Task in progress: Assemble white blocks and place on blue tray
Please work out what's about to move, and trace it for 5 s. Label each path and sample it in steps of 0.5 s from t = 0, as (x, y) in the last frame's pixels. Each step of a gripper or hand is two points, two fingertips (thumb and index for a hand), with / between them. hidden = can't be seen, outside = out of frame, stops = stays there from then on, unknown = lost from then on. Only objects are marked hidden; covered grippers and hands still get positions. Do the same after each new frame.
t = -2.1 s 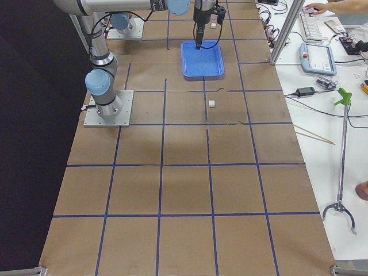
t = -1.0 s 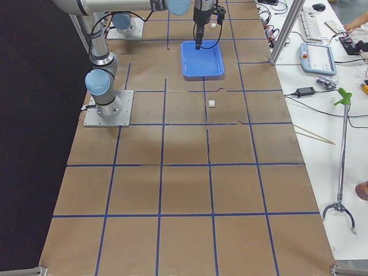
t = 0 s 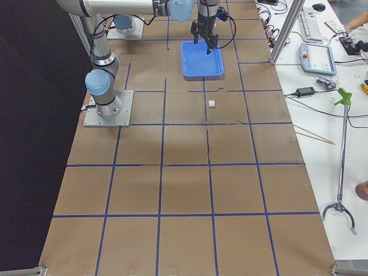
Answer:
small white block: hidden hidden hidden hidden (213, 25) (212, 29) (209, 35) (206, 41) (204, 47) (202, 52) (200, 54)
robot's left gripper: outside outside/(200, 5) (207, 11)/(207, 18) (213, 20)/(213, 27) (213, 23)/(212, 29) (213, 24)/(213, 27) (212, 28)/(212, 31) (206, 41)/(205, 44) (204, 47)/(200, 49) (203, 54)/(198, 54) (200, 57)/(195, 57)
robot's right gripper: (196, 44)/(208, 54) (201, 58)/(216, 65) (205, 68)/(223, 71) (208, 77)/(226, 78) (209, 84)/(226, 84) (210, 91)/(226, 91) (208, 96)/(223, 97) (206, 100)/(221, 100) (203, 102)/(218, 101) stops

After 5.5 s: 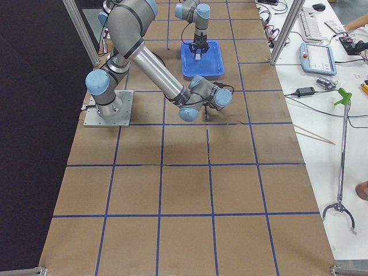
robot's left gripper: (200, 57)/(195, 57) (201, 58)/(193, 58) (204, 55)/(191, 55) (201, 42)/(188, 42) (195, 28)/(181, 28) (191, 16)/(177, 17) (188, 7)/(176, 11) outside/(179, 5) outside/(182, 3) outside outside
robot's right gripper: (205, 104)/(214, 104) (207, 104)/(213, 104) (209, 103)/(215, 103) (211, 97)/(217, 98) (210, 87)/(216, 87) (208, 76)/(213, 75) (206, 67)/(211, 67) (202, 59)/(208, 59) (201, 58)/(206, 58) (200, 60)/(205, 60) (197, 61)/(202, 61)

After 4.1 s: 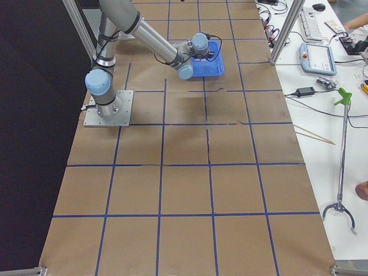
robot's left gripper: outside/(183, 2) outside outside outside outside outside outside outside outside outside outside

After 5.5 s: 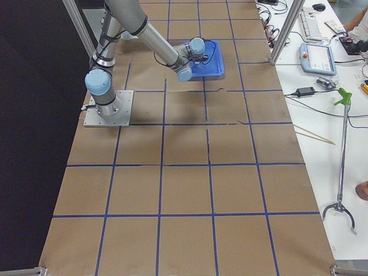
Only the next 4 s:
human hand: (347, 33)/(344, 30) (346, 28)/(342, 27) (344, 16)/(340, 21) (340, 15)/(334, 16) stops
robot's right gripper: (194, 61)/(200, 61) (192, 60)/(203, 61) (193, 59)/(206, 60) (197, 56)/(210, 59) (201, 50)/(213, 59) (202, 49)/(208, 61) (203, 42)/(203, 54) (202, 36)/(202, 48) (202, 38)/(201, 49)

